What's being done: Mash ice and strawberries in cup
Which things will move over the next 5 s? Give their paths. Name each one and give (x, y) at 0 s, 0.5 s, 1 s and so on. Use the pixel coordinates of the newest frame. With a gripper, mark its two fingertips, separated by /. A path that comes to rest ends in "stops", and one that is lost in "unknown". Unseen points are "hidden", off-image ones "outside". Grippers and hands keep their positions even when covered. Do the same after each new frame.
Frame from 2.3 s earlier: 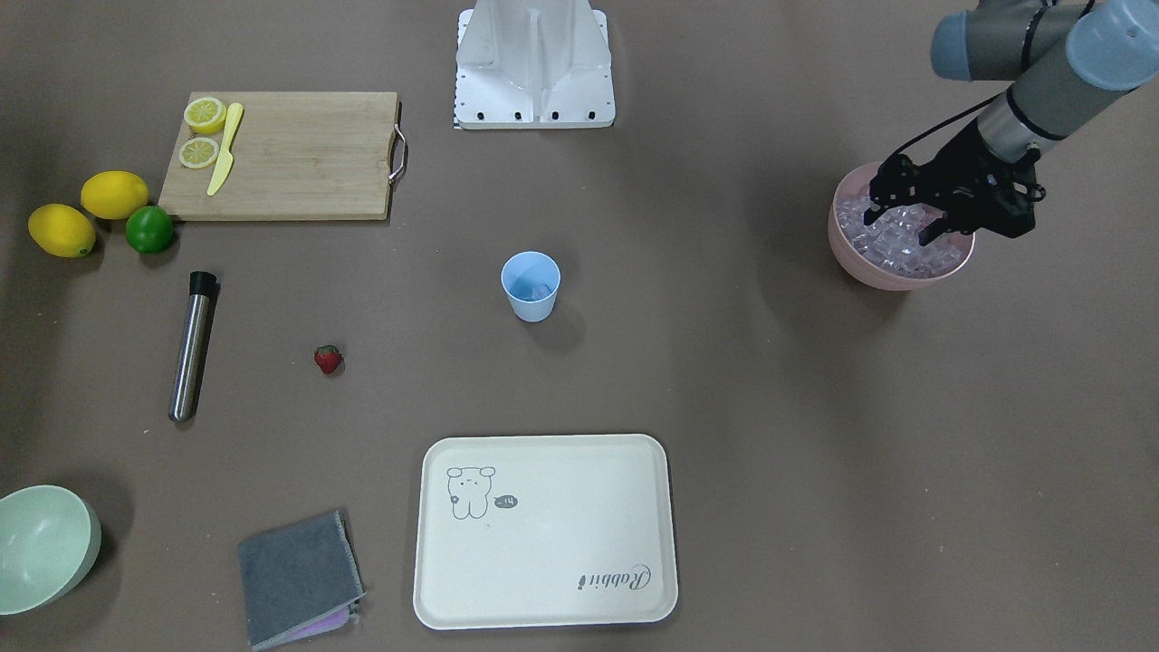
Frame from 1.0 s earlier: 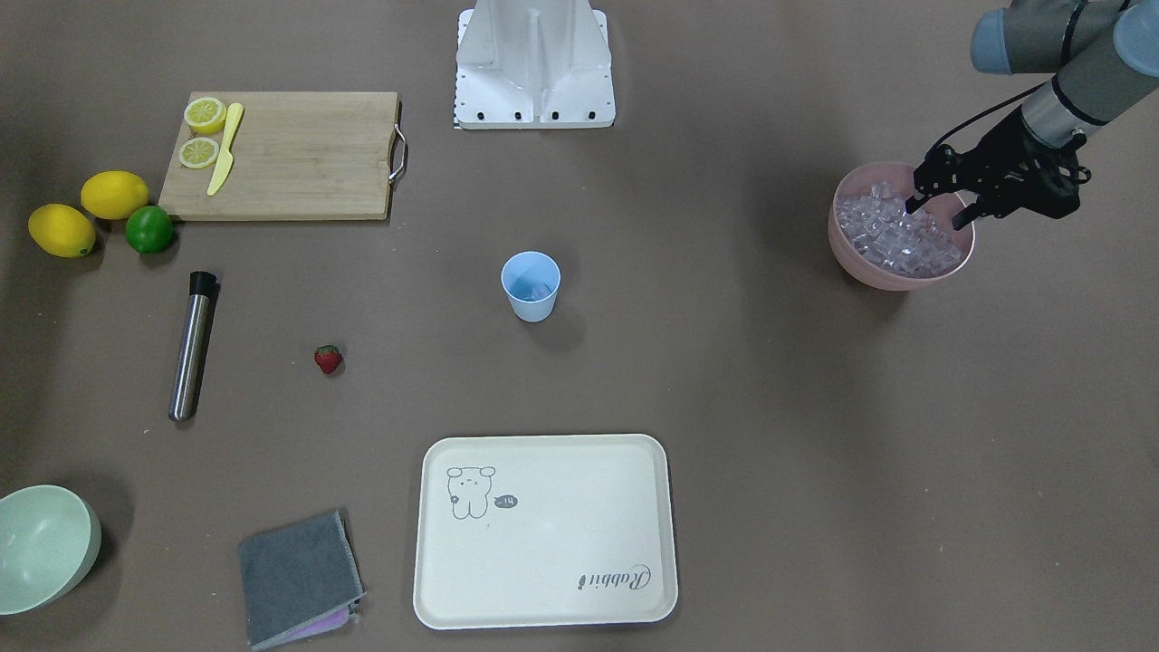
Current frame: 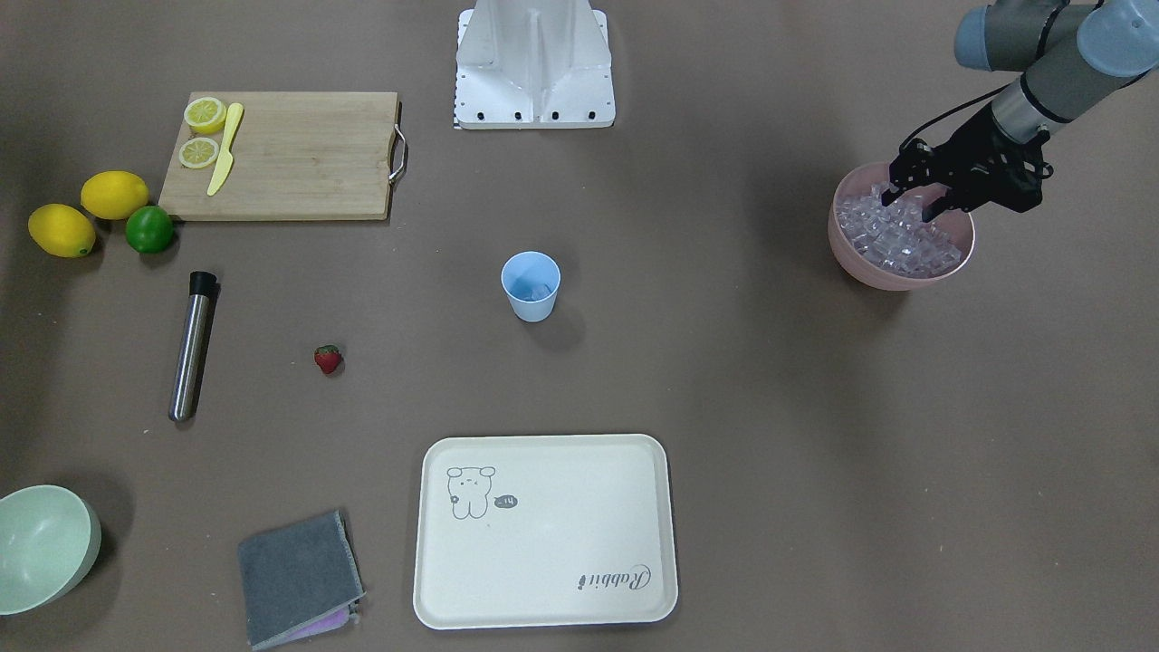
clear ice cube: (895, 210) (895, 210) (895, 210) (895, 210) (895, 210) (897, 210) (898, 207) (899, 204) (897, 203) (853, 225) (800, 245)
robot's left gripper: (923, 218)/(885, 203) (916, 212)/(883, 198) (913, 214)/(884, 202) (906, 214)/(885, 206) (904, 214)/(885, 206) (906, 214)/(888, 206) (906, 213)/(892, 207) (902, 211)/(889, 206) (905, 203)/(893, 198) (867, 228)/(855, 222) (757, 255)/(743, 251)

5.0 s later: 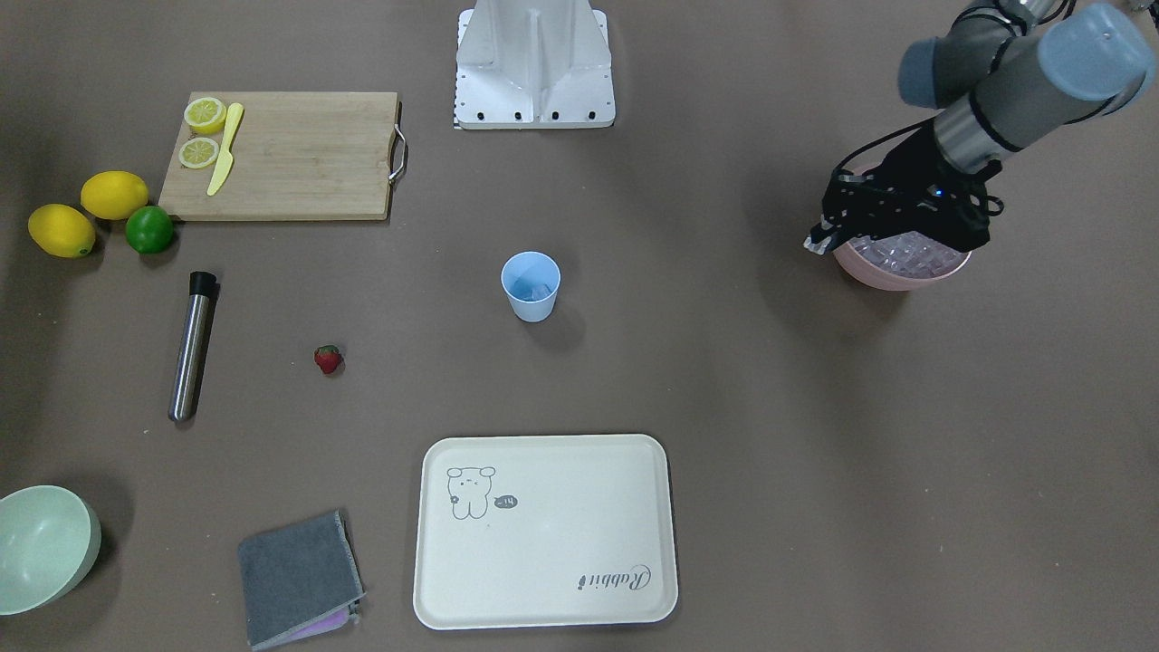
clear ice cube: (813, 244) (670, 248) (564, 254) (546, 266) (539, 278) (533, 289) stops
robot's left gripper: (770, 254)/(757, 250) (638, 246)/(622, 244) (570, 254)/(555, 253) (556, 266)/(540, 266) (549, 270)/(533, 270) (554, 271)/(523, 270) (584, 259)/(523, 257) (706, 257)/(643, 250) (900, 260)/(837, 248) (1086, 259)/(1022, 247) outside/(1152, 242)

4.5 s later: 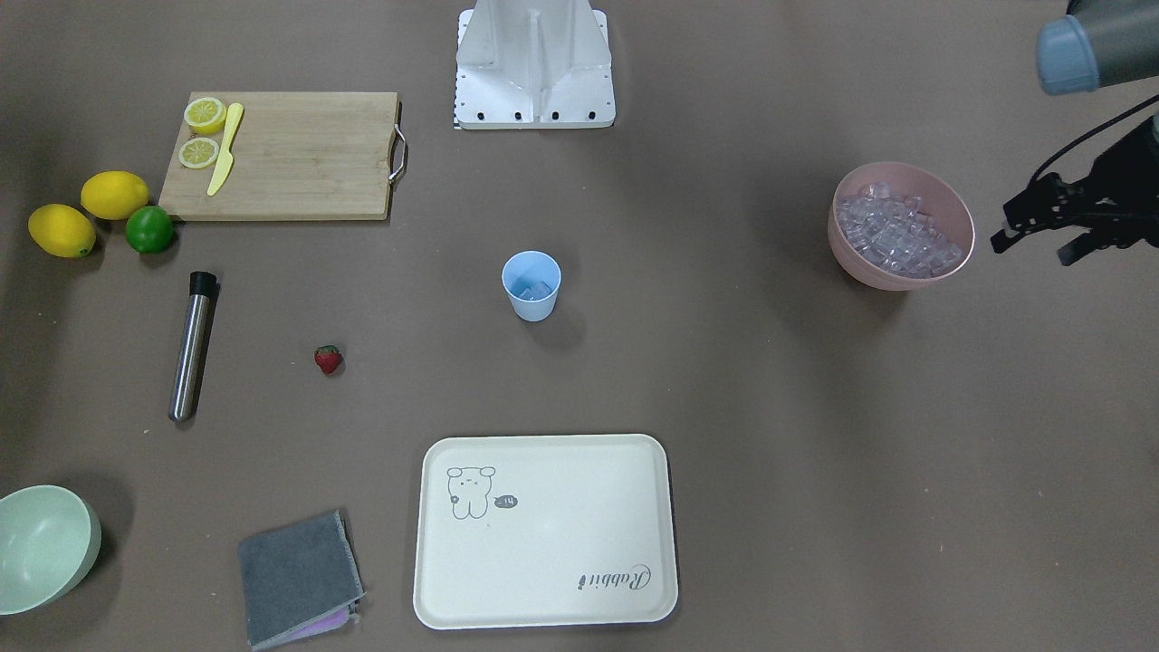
robot's left gripper: (1095, 259)/(1031, 247) outside/(1157, 241) outside outside outside outside outside outside stops

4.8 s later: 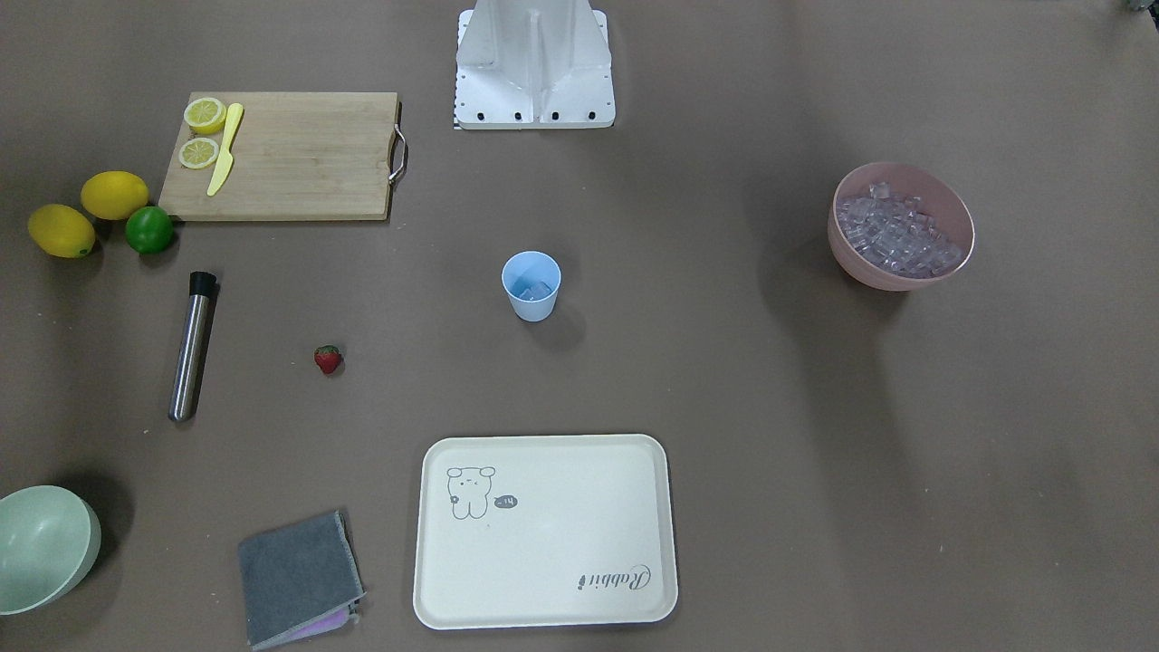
red strawberry: (328, 359) (328, 359) (328, 359) (328, 359) (328, 359) (333, 353) (343, 342) (354, 331) (389, 312) (470, 278) (508, 270)
robot's right gripper: outside (72, 333)/outside (224, 356)/(153, 362) (312, 356)/(242, 368) (357, 353)/(291, 366) (359, 358)/(300, 370) (353, 366)/(330, 371) (358, 362)/(337, 367) (404, 318)/(382, 324) (491, 278)/(469, 284) (543, 277)/(521, 282)

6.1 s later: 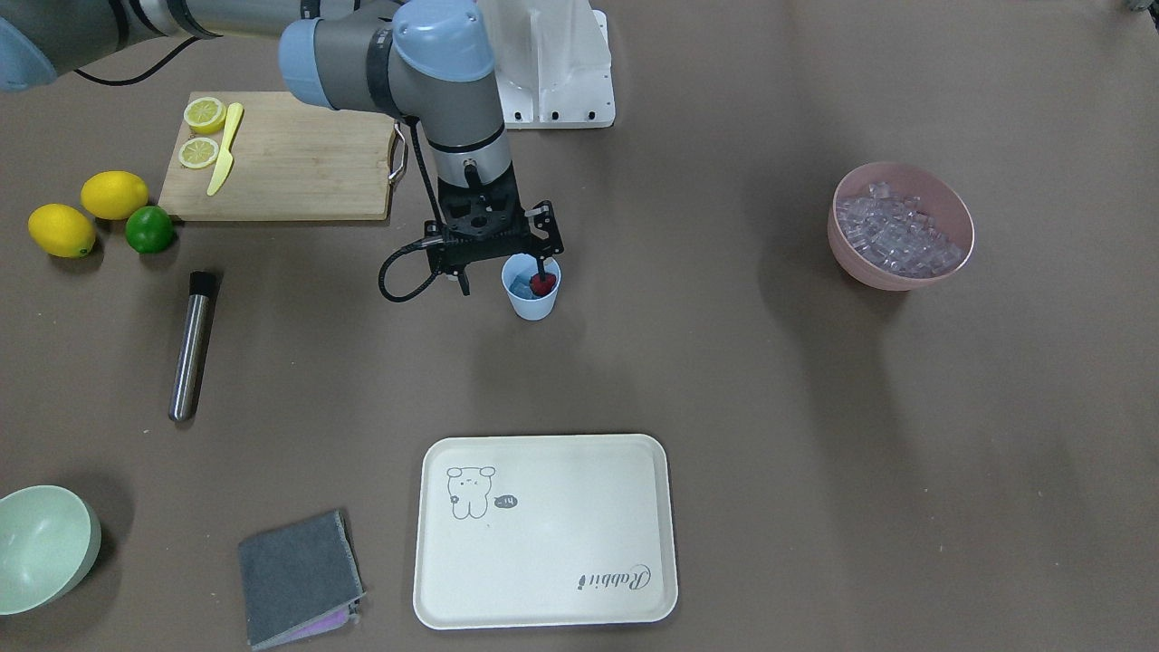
steel muddler with black tip: (192, 346) (192, 346) (192, 346) (192, 346) (192, 346) (192, 346) (191, 345) (186, 344) (175, 344) (164, 344) (244, 325)
robot's right gripper: (547, 274)/(479, 287) (419, 323)/(346, 334) (242, 415)/(165, 426) (180, 439)/(105, 450) (216, 417)/(144, 431) (215, 402)/(154, 413) (208, 394)/(171, 400) (209, 390)/(188, 394) (207, 394)/(185, 399) (186, 393)/(160, 400) (269, 366)/(242, 375)

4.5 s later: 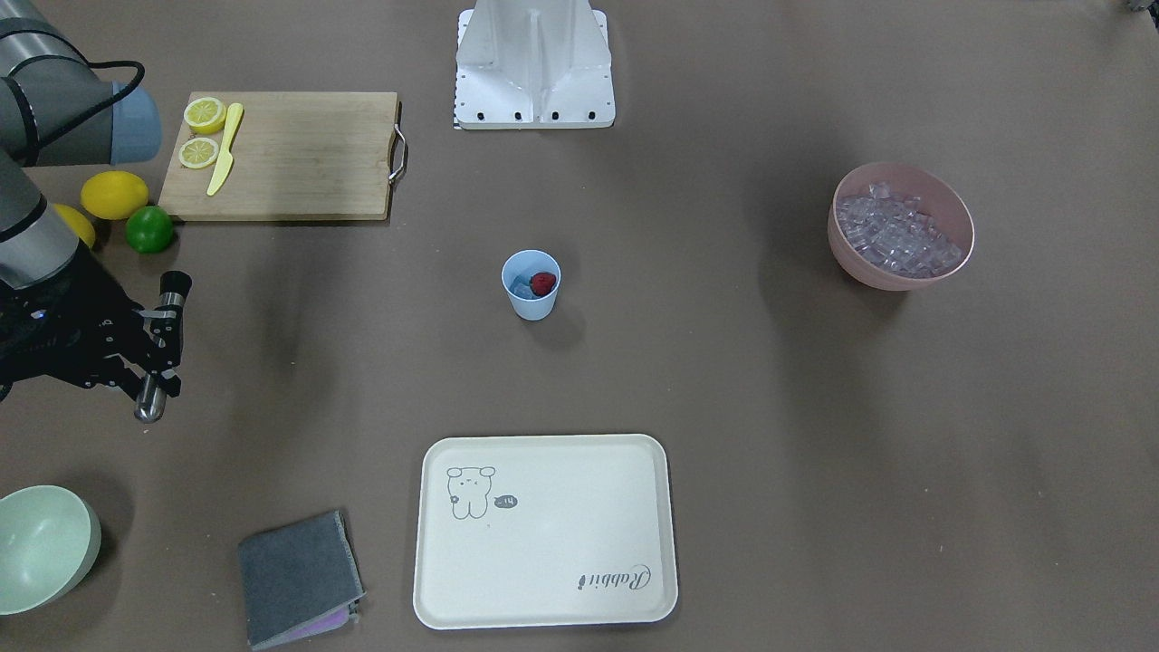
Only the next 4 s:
steel muddler with black tip: (163, 344) (249, 323) (360, 286) (474, 247) (508, 253) (519, 261) (525, 269) (532, 276) (534, 278)
robot's right gripper: (186, 392)/(159, 400) (275, 364)/(249, 374) (418, 314)/(397, 328) (504, 254)/(484, 273) (534, 251)/(514, 270) (548, 268)/(528, 287) (553, 279)/(535, 296) stops

